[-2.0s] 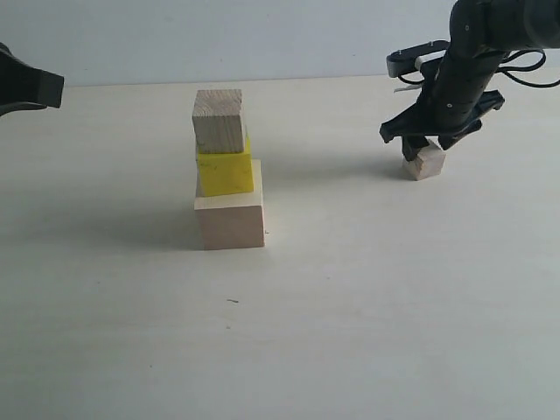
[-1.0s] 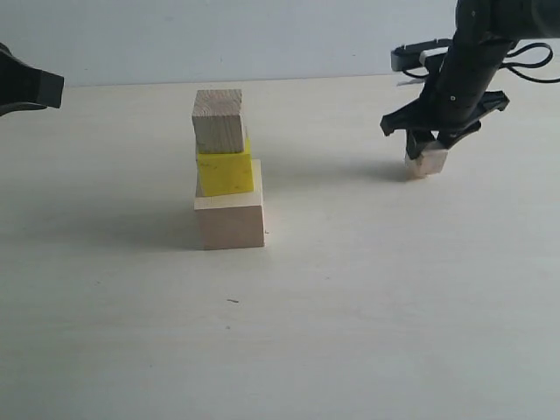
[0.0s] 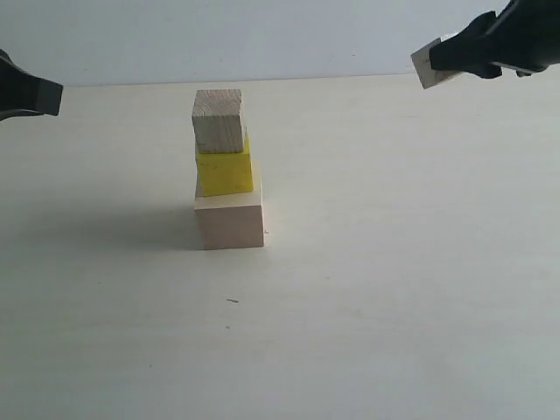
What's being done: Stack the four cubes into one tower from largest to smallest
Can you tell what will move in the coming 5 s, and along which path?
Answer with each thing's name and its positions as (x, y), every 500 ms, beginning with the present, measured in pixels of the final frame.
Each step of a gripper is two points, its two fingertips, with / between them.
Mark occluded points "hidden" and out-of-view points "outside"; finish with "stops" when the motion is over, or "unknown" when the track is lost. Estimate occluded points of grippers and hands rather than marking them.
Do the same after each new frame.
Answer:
small wooden cube: (436, 61) (369, 55) (315, 44) (279, 44) (250, 55) (222, 66) (210, 68) (203, 73) (200, 77) stops
robot's left gripper: (38, 101)/(39, 101) (39, 100)/(40, 100) (35, 111)/(36, 111) (22, 101)/(23, 101) (14, 118)/(15, 119) stops
robot's right gripper: (428, 60)/(454, 51) (384, 36)/(402, 21) (306, 45)/(315, 22) (272, 72)/(279, 52) (249, 69)/(256, 48) (215, 76)/(223, 54) (214, 75)/(222, 53) (214, 77)/(223, 57) (204, 82)/(213, 61) stops

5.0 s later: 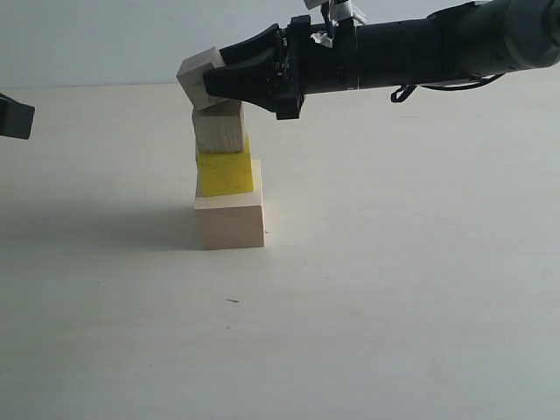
small wooden cube: (202, 79) (203, 81) (203, 81) (205, 84) (207, 84) (207, 84) (211, 87) stops
robot's left gripper: (15, 117)/(16, 117) (15, 117)/(16, 117) (15, 117)/(16, 117) (15, 117)/(16, 117) (16, 115)/(17, 115) (16, 113)/(17, 113) (16, 113)/(17, 113) (16, 113)/(17, 113) (16, 113)/(17, 113) (17, 113)/(17, 113) (23, 89)/(23, 89)
robot's right gripper: (206, 84)/(216, 63) (207, 86)/(216, 65) (207, 87)/(216, 65) (208, 95)/(216, 73) (211, 94)/(219, 73) (212, 94)/(220, 72) (213, 100)/(223, 73) (207, 80)/(219, 56) (203, 54)/(216, 31) (219, 56)/(219, 55) (200, 103)/(200, 103)

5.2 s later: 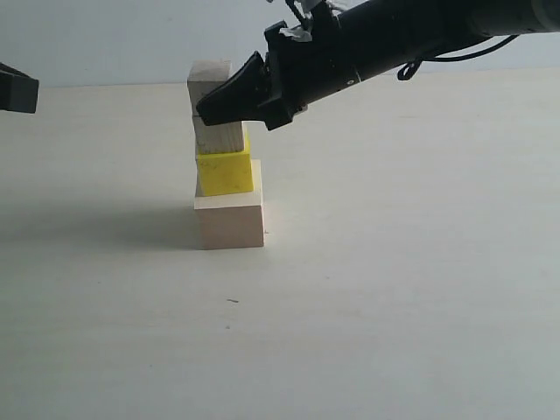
robot's left gripper: (23, 88)/(24, 88) (23, 88)/(23, 88) (21, 87)/(22, 87) (22, 87)/(23, 87) (63, 107)/(64, 108) (31, 114)/(32, 114) (22, 118)/(22, 118) stops
robot's right gripper: (202, 114)/(202, 114) (213, 114)/(213, 113) (209, 119)/(209, 119) (203, 21)/(203, 20) (290, 17)/(290, 16) (278, 83)/(278, 83) (255, 113)/(255, 113) (243, 120)/(243, 120) (232, 128)/(232, 128) (232, 134)/(232, 134) (236, 131)/(236, 131)

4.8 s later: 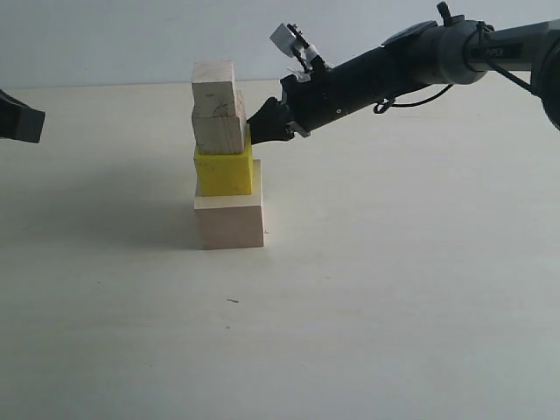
robot's left gripper: (22, 118)/(22, 118) (21, 120)/(22, 121) (22, 115)/(23, 116) (29, 75)/(30, 75) outside outside stops
robot's right gripper: (235, 140)/(235, 140) (260, 102)/(261, 102) (343, 35)/(344, 35) (465, 23)/(466, 23) (519, 16)/(519, 16) outside outside outside outside stops

